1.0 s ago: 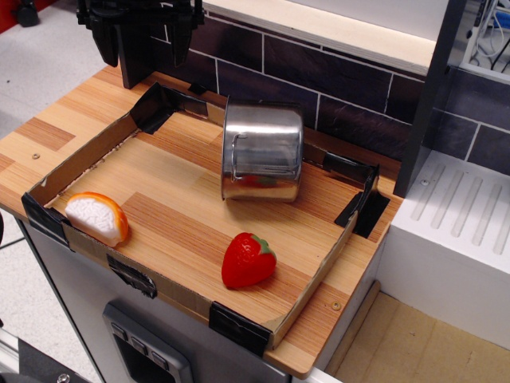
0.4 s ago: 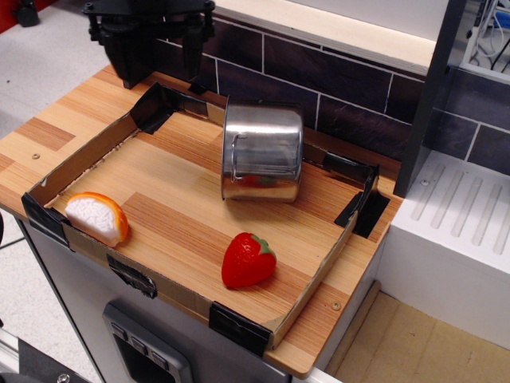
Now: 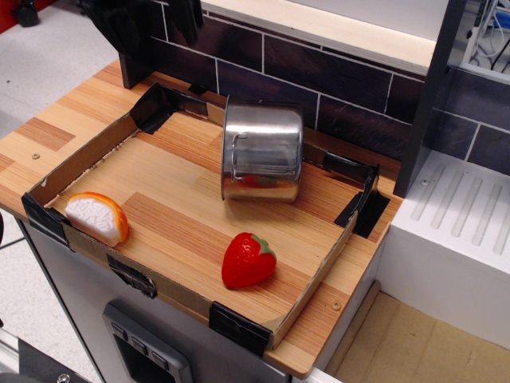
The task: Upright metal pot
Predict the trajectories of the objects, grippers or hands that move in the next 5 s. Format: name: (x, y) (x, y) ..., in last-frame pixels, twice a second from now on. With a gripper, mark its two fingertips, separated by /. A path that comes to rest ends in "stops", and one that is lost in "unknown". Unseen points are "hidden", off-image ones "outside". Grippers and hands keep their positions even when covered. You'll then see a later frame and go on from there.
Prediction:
metal pot: (262, 151) (262, 151) (262, 151) (262, 151) (262, 151) (263, 150) (265, 149) (236, 152) (185, 158) (183, 162) (197, 165)
black gripper: (130, 54)/(192, 44) (146, 83)/(199, 66) (165, 110)/(214, 98) (186, 129)/(236, 119) (210, 137)/(261, 129) (212, 154)/(261, 151) (225, 159)/(260, 158) (205, 154)/(237, 158) (162, 144)/(199, 152) (176, 136)/(214, 146) (213, 147)/(258, 156)

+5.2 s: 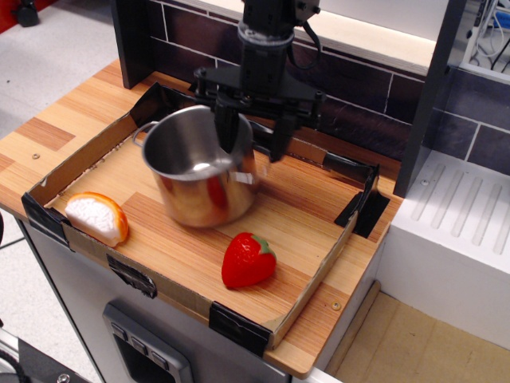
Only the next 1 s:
black gripper: (227, 152)/(276, 160) (228, 130)/(286, 132) (229, 109)/(296, 105)

